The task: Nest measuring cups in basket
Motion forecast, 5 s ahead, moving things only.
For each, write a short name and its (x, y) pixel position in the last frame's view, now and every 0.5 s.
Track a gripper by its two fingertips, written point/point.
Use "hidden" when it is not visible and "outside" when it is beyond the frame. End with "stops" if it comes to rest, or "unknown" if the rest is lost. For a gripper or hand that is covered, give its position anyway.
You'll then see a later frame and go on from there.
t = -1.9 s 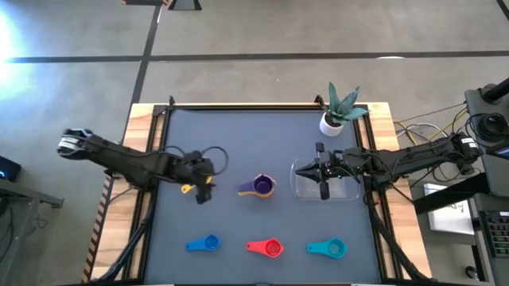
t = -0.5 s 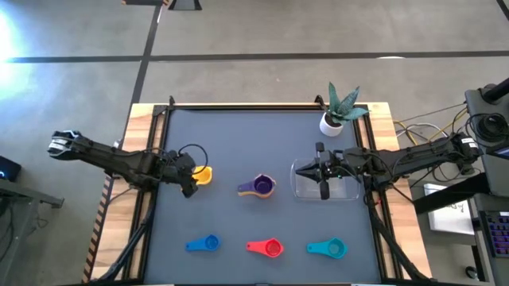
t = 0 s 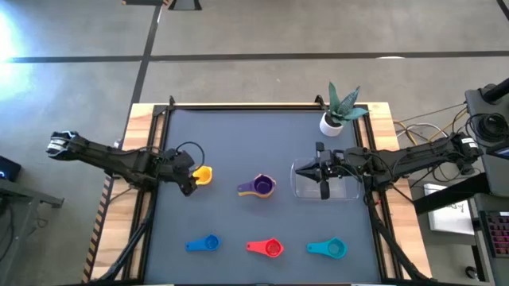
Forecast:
yellow measuring cup: (199, 179) (199, 179) (199, 179) (199, 178) (200, 178) (212, 177) (236, 182) (254, 186) (258, 185) stops
robot's left gripper: (191, 166)/(198, 177) (192, 167)/(198, 177) (190, 171)/(197, 181) (188, 174)/(195, 185) (190, 179)/(194, 185) (203, 180)/(205, 185) (230, 180)/(230, 186) (246, 185)/(247, 191) (249, 181)/(250, 188) stops

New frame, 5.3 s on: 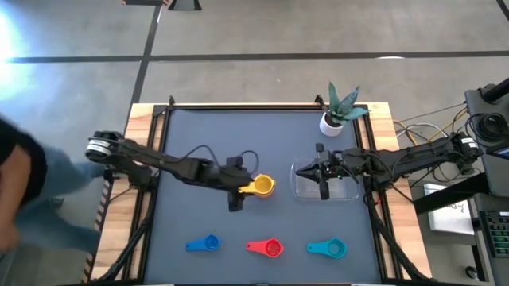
teal measuring cup: (328, 248) (328, 248) (328, 248) (328, 248) (328, 248) (328, 248) (328, 248) (328, 247) (322, 252) (293, 217) (267, 188)
robot's left gripper: (254, 181)/(254, 193) (242, 168)/(242, 180) (241, 169)/(241, 181) (248, 162)/(248, 175) (241, 165)/(241, 177) (238, 163)/(238, 175) (239, 165)/(238, 177) (239, 165)/(238, 177) (239, 165)/(238, 178) (238, 164)/(238, 176) (226, 161)/(225, 173)
robot's right gripper: (296, 173)/(296, 173) (296, 173)/(296, 173) (296, 171)/(296, 171) (296, 177)/(296, 177) (308, 222)/(308, 222) (335, 245)/(335, 245) (338, 250)/(342, 242) (339, 243)/(342, 238) (334, 248)/(334, 248) (303, 211)/(303, 211) (272, 176)/(272, 176)

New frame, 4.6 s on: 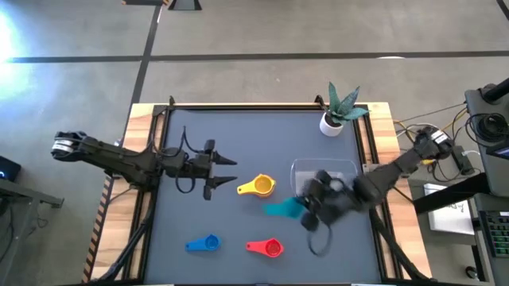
teal measuring cup: (286, 208) (262, 183) (257, 184) stops
robot's left gripper: (237, 164)/(237, 176) (224, 161)/(224, 173) (224, 160)/(223, 173) (224, 161)/(224, 173) (224, 161)/(224, 173) (226, 162)/(225, 174) (230, 164)/(229, 176) stops
robot's right gripper: (295, 199)/(295, 199) (269, 173)/(269, 173) (262, 174)/(262, 174) (263, 176)/(264, 174) (266, 188)/(267, 182) (268, 229)/(268, 225) (271, 238)/(271, 233) (271, 248)/(271, 242) (271, 247)/(271, 242) (273, 241)/(273, 236) (272, 239)/(272, 234)

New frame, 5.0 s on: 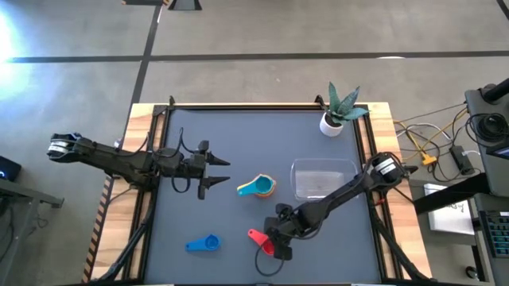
red measuring cup: (265, 242) (264, 241) (259, 220) (254, 191) (254, 171) (256, 173) (258, 178) stops
robot's left gripper: (230, 165)/(230, 177) (230, 165)/(230, 177) (230, 165)/(230, 177) (230, 165)/(230, 177) (230, 165)/(230, 177) (230, 165)/(230, 177) (230, 165)/(230, 176) (229, 166)/(229, 178) (229, 167)/(229, 179) (230, 170)/(231, 180) (236, 175)/(236, 186)
robot's right gripper: (272, 239)/(272, 234) (272, 237)/(272, 237) (269, 226)/(269, 226) (261, 184)/(261, 184) (257, 163)/(257, 163) (266, 169)/(266, 169) (264, 176)/(264, 176) (264, 178)/(263, 171) (269, 189)/(267, 182) (271, 223)/(268, 216) (273, 249)/(271, 244)

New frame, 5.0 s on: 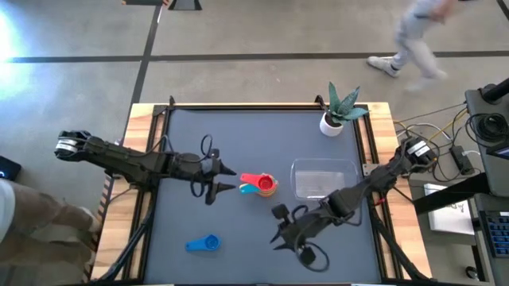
blue measuring cup: (204, 244) (204, 244) (204, 244) (204, 244) (204, 244) (204, 242) (204, 240) (205, 239) (217, 227) (236, 209) (254, 190)
robot's left gripper: (236, 175)/(236, 186) (219, 178)/(219, 189) (193, 196)/(194, 207) (182, 212)/(183, 222) (196, 232)/(195, 243) (197, 231)/(197, 248) (197, 233)/(197, 250) (197, 234)/(198, 241) (203, 220)/(203, 227) (230, 186)/(229, 193) (251, 180)/(249, 187)
robot's right gripper: (273, 249)/(271, 244) (280, 247)/(278, 243) (282, 245)/(280, 241) (281, 243)/(279, 239) (281, 243)/(280, 239) (282, 243)/(280, 239) (282, 243)/(280, 239) (282, 240)/(280, 237) stops

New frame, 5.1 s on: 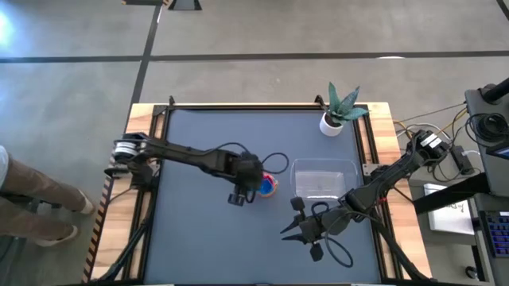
robot's left gripper: (253, 181)/(251, 187) (251, 178)/(249, 186) (253, 177)/(251, 185) (249, 164)/(245, 178) (250, 146)/(249, 158) (255, 151)/(254, 162) (252, 157)/(252, 167) (248, 169)/(246, 179) (244, 169)/(243, 179) (242, 179)/(240, 190) (238, 158)/(238, 169)
robot's right gripper: (282, 239)/(281, 235) (283, 239)/(282, 236) (282, 237)/(281, 234) (282, 236)/(280, 232) (276, 220)/(276, 216) (270, 210)/(270, 207) (271, 211)/(271, 207) (272, 212)/(272, 208) (273, 212)/(273, 209) (275, 219)/(275, 215) (276, 218)/(276, 215)

